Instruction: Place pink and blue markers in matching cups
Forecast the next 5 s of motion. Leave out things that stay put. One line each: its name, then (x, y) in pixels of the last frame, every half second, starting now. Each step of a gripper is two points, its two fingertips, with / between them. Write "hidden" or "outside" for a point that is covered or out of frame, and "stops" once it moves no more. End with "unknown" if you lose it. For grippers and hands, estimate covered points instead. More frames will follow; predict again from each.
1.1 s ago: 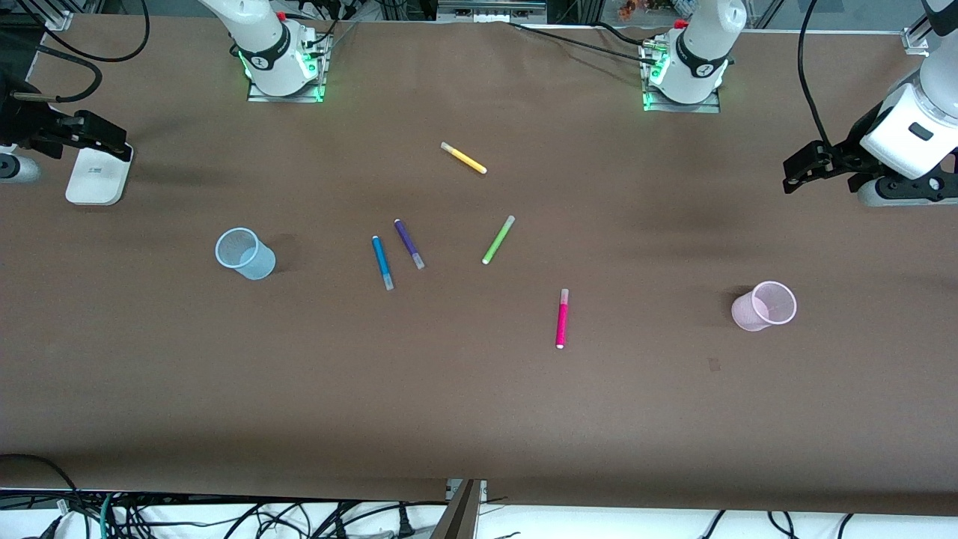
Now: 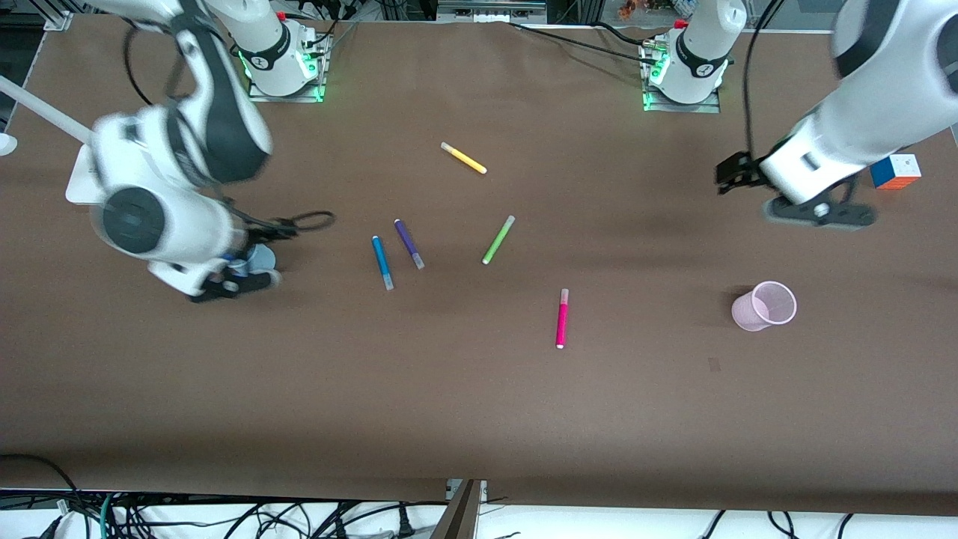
blue marker: (382, 262) (382, 262) (382, 262) (382, 262) hidden hidden hidden (235, 238) (240, 239) (242, 255) (242, 258)
pink marker: (563, 319) (563, 319) (563, 319) (563, 319) (567, 320) (572, 322) (618, 316) hidden hidden hidden hidden
robot's left gripper: (724, 189)/(781, 194) (631, 254)/(677, 265) (572, 282)/(613, 294) (552, 290)/(589, 302) (554, 291)/(574, 299) (566, 296)/(572, 299) (642, 279)/(649, 283) (753, 249)/(761, 254) (800, 257)/(807, 262) (804, 265)/(813, 271) (789, 261)/(825, 285)
robot's right gripper: (235, 244)/(283, 234) (332, 281)/(372, 268) (353, 291)/(391, 279) (363, 287)/(400, 278) (375, 287)/(392, 283) (375, 292)/(381, 290) (294, 270)/(299, 263) (256, 250)/(256, 242) (257, 242)/(257, 234) (251, 254)/(250, 230) (202, 264)/(221, 224)

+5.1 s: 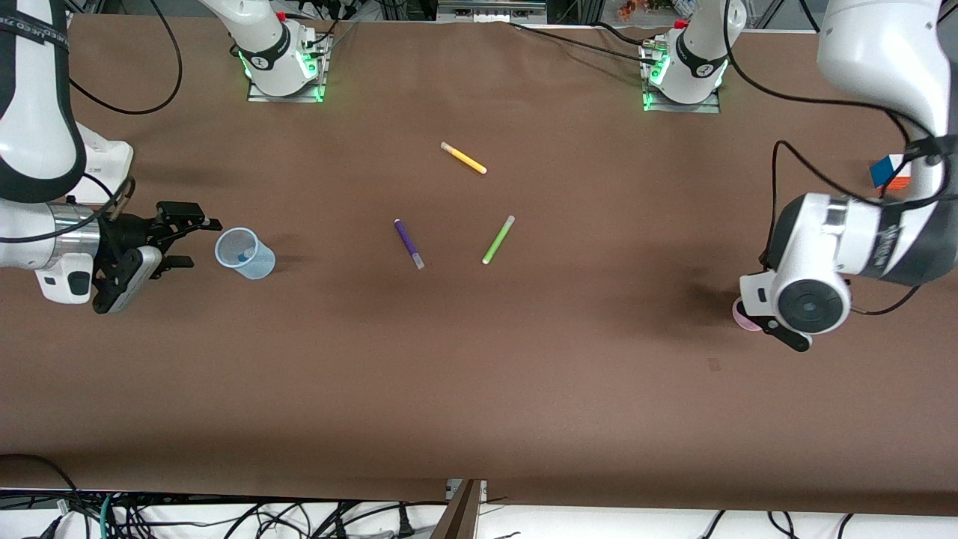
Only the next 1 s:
robot's left gripper: (782, 260)/(827, 287) (796, 224)/(854, 247) (808, 218)/(871, 223)
robot's right gripper: (193, 261)/(219, 227) (170, 222)/(215, 209) (118, 184)/(173, 182)

